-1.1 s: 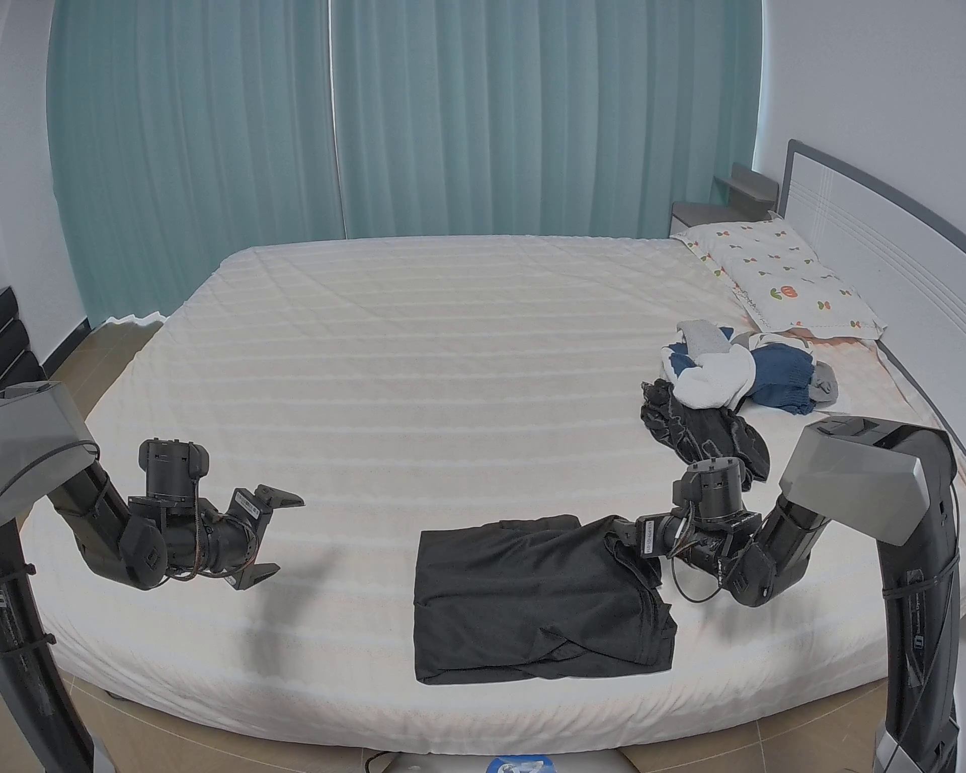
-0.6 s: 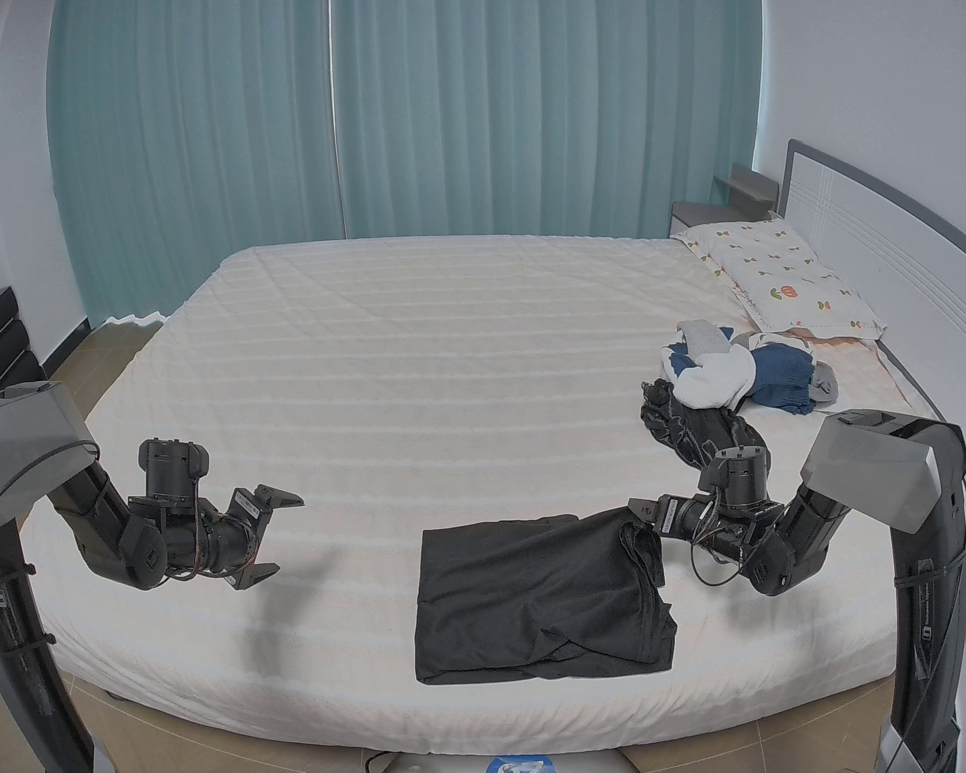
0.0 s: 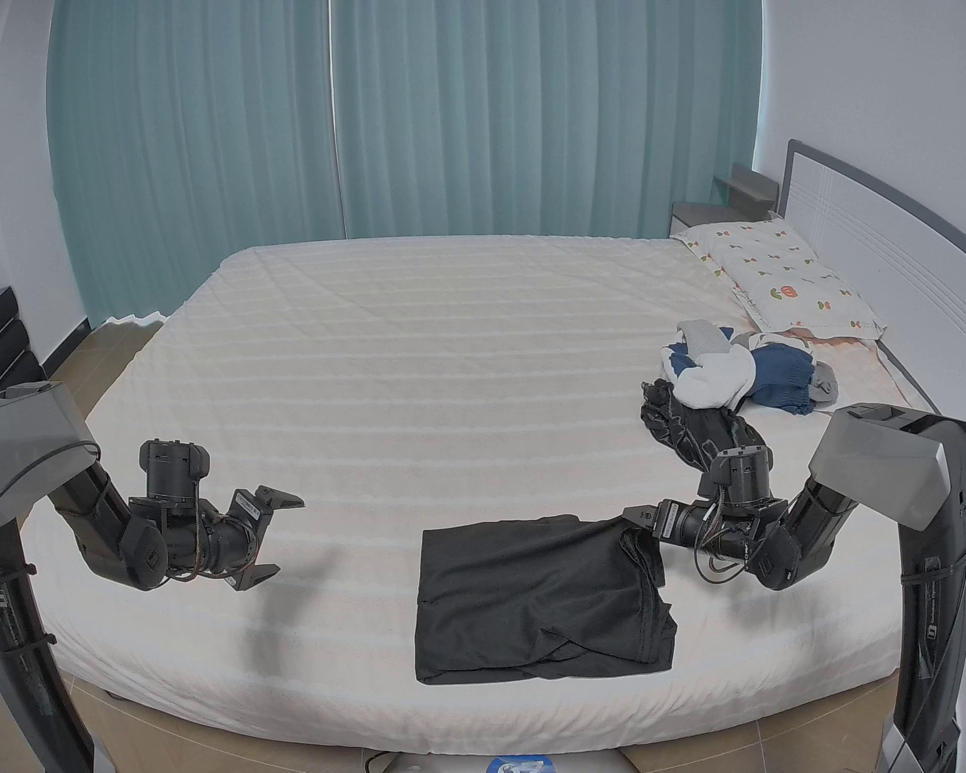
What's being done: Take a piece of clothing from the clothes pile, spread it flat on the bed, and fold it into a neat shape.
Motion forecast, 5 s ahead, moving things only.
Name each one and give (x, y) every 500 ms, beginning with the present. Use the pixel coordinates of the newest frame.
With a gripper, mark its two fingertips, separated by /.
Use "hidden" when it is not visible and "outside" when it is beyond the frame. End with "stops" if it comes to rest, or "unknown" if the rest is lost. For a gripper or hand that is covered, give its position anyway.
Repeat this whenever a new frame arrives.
folded black trousers: (542, 599) (543, 598) (543, 599) (543, 590) (541, 578) (542, 576) (545, 579) (549, 585) (550, 593) (552, 601) (553, 606)
robot's right gripper: (628, 507)/(678, 522) (633, 520)/(646, 521) (652, 521)/(658, 523) (644, 533)/(692, 548) (614, 605)/(666, 608) (635, 615)/(642, 615) (669, 616)/(672, 617) (660, 621)/(705, 620) (650, 542)/(697, 555) (627, 489)/(668, 518) (651, 509)/(653, 511)

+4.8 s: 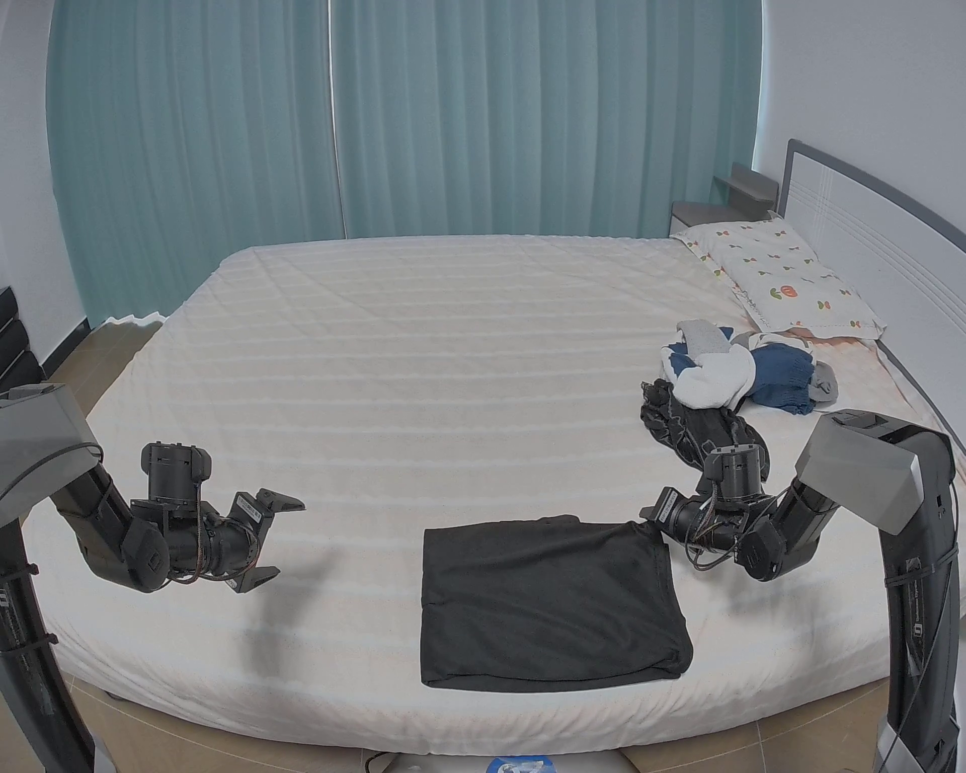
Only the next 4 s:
robot's left gripper: (279, 568)/(303, 506) (279, 568)/(303, 506) (279, 568)/(303, 506) (279, 569)/(303, 507) (237, 512)/(267, 450) (123, 460)/(159, 408) (21, 504)/(66, 493) (12, 607)/(72, 634) (38, 635)/(104, 671)
robot's right gripper: (644, 507)/(650, 511) (657, 508)/(659, 510) (668, 515)/(670, 517) (671, 498)/(708, 533) (756, 457)/(795, 490) (865, 483)/(901, 496) (911, 611)/(951, 583) (930, 626)/outside (905, 655)/(960, 609)

